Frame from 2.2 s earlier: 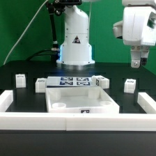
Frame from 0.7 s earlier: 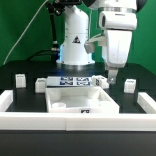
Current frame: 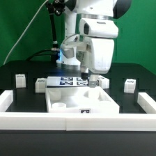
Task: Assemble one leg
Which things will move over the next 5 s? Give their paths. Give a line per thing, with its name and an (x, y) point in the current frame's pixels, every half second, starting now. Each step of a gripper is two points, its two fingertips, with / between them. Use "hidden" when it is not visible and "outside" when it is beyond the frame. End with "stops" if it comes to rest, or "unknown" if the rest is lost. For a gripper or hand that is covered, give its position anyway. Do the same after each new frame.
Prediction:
white square tabletop: (80, 100) (80, 100) (80, 100) (80, 100) (80, 101) (81, 101) (93, 102) (113, 103) (116, 103) stops
gripper: (91, 86)/(84, 80) (85, 89)/(80, 81) (84, 92)/(79, 85) (80, 98)/(76, 90) (78, 95)/(77, 92) (78, 94)/(77, 93) (92, 95)/(92, 94) (113, 97)/(112, 96) (113, 97)/(113, 96) (115, 101)/(111, 93) (115, 97)/(111, 89)

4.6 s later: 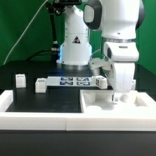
gripper: (115, 101)/(111, 93) (116, 91)/(112, 84) (117, 77)/(116, 72) (111, 76)/(123, 73) (112, 77)/(132, 75) (116, 76)/(138, 76) (116, 76)/(138, 77) (115, 75)/(136, 75) (116, 79)/(137, 80) (115, 85)/(136, 88) (121, 86)/(133, 87)

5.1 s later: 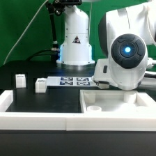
white table leg with tags: hidden hidden (130, 70) (125, 71) (130, 68) (135, 66) (143, 69) (147, 71) (153, 72) (148, 82) (149, 90)
gripper: (122, 86)/(132, 87) (122, 86)/(132, 87) (125, 69)/(135, 70) (121, 68)/(131, 69) (127, 62)/(137, 61) (130, 59)/(140, 59) (139, 62)/(149, 62) (142, 64)/(152, 63) (149, 64)/outside (145, 72)/(155, 71) (145, 82)/outside

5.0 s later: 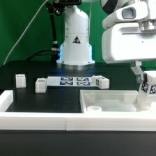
white table leg with tags: (149, 90) (147, 92) (146, 93) (144, 94) (144, 94) (144, 94) (144, 94) (142, 93) (144, 94) stops
gripper: (145, 82)/outside (144, 84)/(155, 83) (141, 86)/(152, 85) (135, 87)/outside (133, 80)/outside (131, 81)/(155, 78) (130, 85)/(155, 81) (137, 84)/(148, 82) (139, 84)/(152, 84) (142, 82)/(154, 85) (136, 81)/outside

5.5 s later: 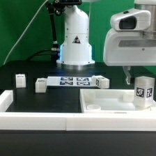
gripper: (134, 84)/outside (132, 87)/outside (139, 86)/(153, 83) (138, 85)/(152, 85) (138, 85)/(151, 88) (139, 84)/(150, 88) (133, 84)/outside (135, 89)/outside (139, 90)/outside (142, 90)/(153, 88) (137, 89)/(151, 90)

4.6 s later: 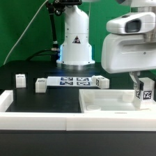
gripper: (141, 90)/(154, 88) (137, 89)/(150, 90) (137, 88)/(147, 92) (133, 86)/outside (132, 89)/outside (135, 89)/outside (141, 89)/(155, 87) (138, 89)/(152, 89) (137, 88)/(149, 90) (136, 87)/(148, 91) (131, 87)/outside

